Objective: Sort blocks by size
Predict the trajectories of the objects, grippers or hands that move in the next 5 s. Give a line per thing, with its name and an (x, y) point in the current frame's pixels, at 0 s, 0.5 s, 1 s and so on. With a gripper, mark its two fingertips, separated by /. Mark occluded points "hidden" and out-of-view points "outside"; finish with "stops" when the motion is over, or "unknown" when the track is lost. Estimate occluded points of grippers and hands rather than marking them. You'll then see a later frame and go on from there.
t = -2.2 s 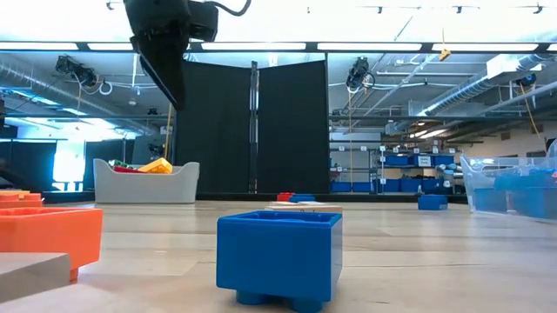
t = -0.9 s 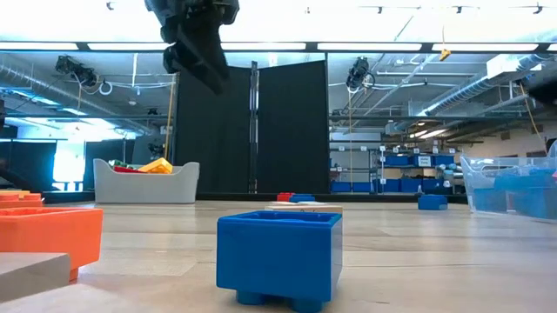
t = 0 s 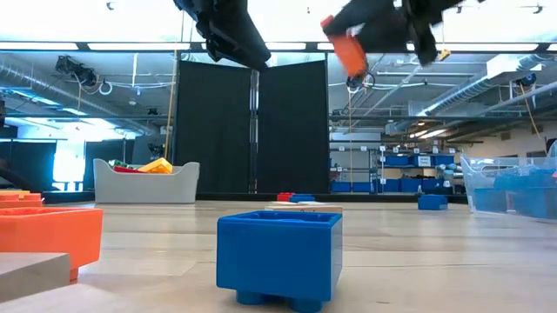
orange building block: (346, 47) (332, 2) (325, 4) (320, 4) (317, 6) (294, 17) (240, 62) (182, 124) (172, 142) (170, 170) (170, 170)
robot's left gripper: (265, 71)/(268, 59) (299, 21)/(312, 12) (318, 15)/(335, 3) (319, 6)/outside (321, 3)/outside (306, 21)/(315, 17) (242, 72)/(249, 72) (174, 133)/(182, 133) (162, 141)/(172, 143) stops
robot's right gripper: (325, 41)/(336, 55) outside outside outside outside outside/(336, 1) (336, 17)/(353, 35) (333, 20)/(346, 38) (333, 16)/(344, 36) (332, 16)/(339, 33) (333, 11)/(333, 12)

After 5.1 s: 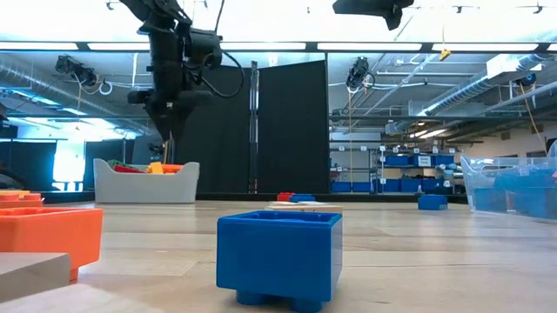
small blue block: (302, 199) (302, 199) (302, 199) (302, 199) (302, 199) (304, 197) (325, 165) (401, 74) (511, 61) (554, 73) hidden
robot's left gripper: (167, 140)/(177, 142) (174, 97)/(181, 94) (168, 53)/(173, 45) (158, 29)/(159, 15) (133, 34)/(129, 17) (132, 42)/(128, 25) (135, 37)/(131, 18) (139, 31)/(135, 11) (153, 63)/(155, 44) (183, 77)/(191, 61) (187, 76)/(196, 54)
robot's right gripper: (333, 11)/(333, 11) (315, 23)/(315, 23) (294, 72)/(295, 72) (290, 142)/(301, 145) (282, 170)/(308, 173) (291, 208)/(314, 206) (306, 174)/(319, 172) (382, 75)/(396, 75) (506, 75)/(526, 76) outside outside

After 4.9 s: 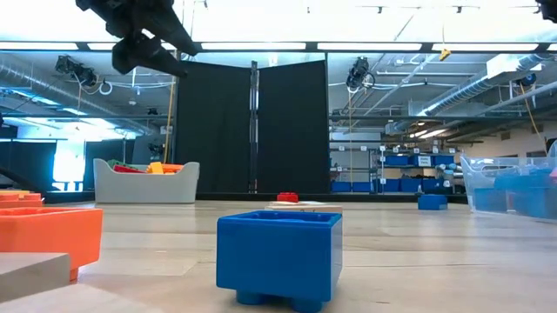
wooden Jenga block: (31, 273) (31, 273) (31, 273) (31, 273) (31, 273) (31, 273) (31, 273) (42, 269) (24, 130) (15, 81) hidden
robot's left gripper: (187, 75)/(196, 54) (208, 53)/(202, 21) (243, 76)/(224, 61) (233, 51)/(173, 12) (54, 61)/outside outside outside outside outside outside outside

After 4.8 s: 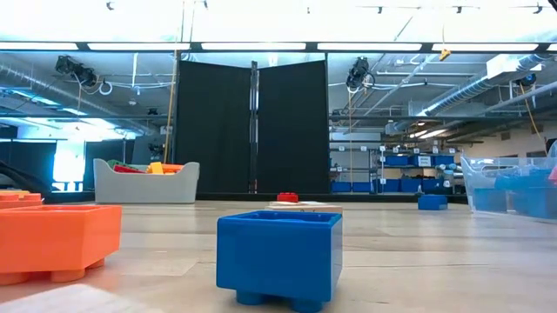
blue square block: (279, 258) (279, 258) (279, 258) (279, 258) (279, 258) (279, 258) (279, 258) (287, 258) (298, 257) (309, 253) (320, 249)
wooden Jenga block: (74, 303) (74, 303) (74, 303) (74, 303) (74, 303) (74, 303) (74, 303) (118, 299) (191, 292) (185, 288) (178, 284)
robot's right gripper: outside outside outside/(534, 43) outside outside/(300, 6) outside/(207, 51) (186, 130)/(185, 161) (147, 215)/(165, 210) (255, 252)/(236, 230) (251, 171)/(248, 170) (364, 188)/(302, 178)

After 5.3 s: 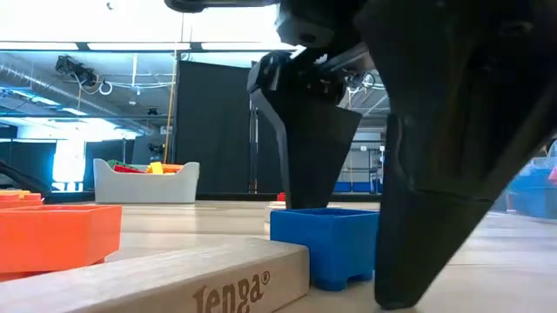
blue square block: (326, 247) (337, 231) hidden hidden hidden hidden hidden hidden hidden hidden hidden
wooden Jenga block: (174, 282) (161, 281) stops
robot's left gripper: outside outside outside outside outside outside (102, 13)/outside (186, 69)/(224, 38) (257, 155)/(292, 142) (295, 163)/(301, 152) (291, 173)/(261, 181)
robot's right gripper: (399, 276)/(307, 226) (335, 254)/(304, 235) (383, 37)/(364, 44) (497, 74)/(503, 77) outside outside outside (544, 133)/outside (526, 125)/(540, 135) (524, 121)/(539, 135) (502, 122)/(533, 135)

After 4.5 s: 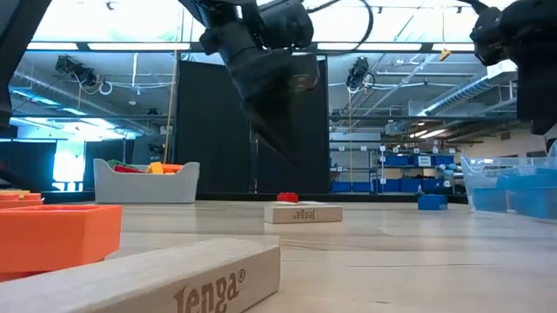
wooden Jenga block: (289, 208) (289, 208) (284, 208) (256, 168) (228, 128) (89, 36) hidden hidden hidden hidden hidden
robot's left gripper: (295, 163)/(301, 152) (291, 173)/(261, 181) (286, 212)/(256, 220) (256, 202)/(246, 203) (222, 137)/(221, 134) (125, 41)/(128, 35) outside outside outside (217, 55)/(220, 19) (199, 91)/(193, 72)
robot's right gripper: (524, 121)/(539, 135) (502, 122)/(533, 135) (493, 118)/(531, 133) (493, 113)/(529, 130) (491, 106)/(517, 126) (477, 85)/(492, 112) (471, 73)/(480, 104) (471, 73)/(477, 103) (403, 51)/(410, 81) (357, 74)/(371, 89) (289, 123)/(308, 130)

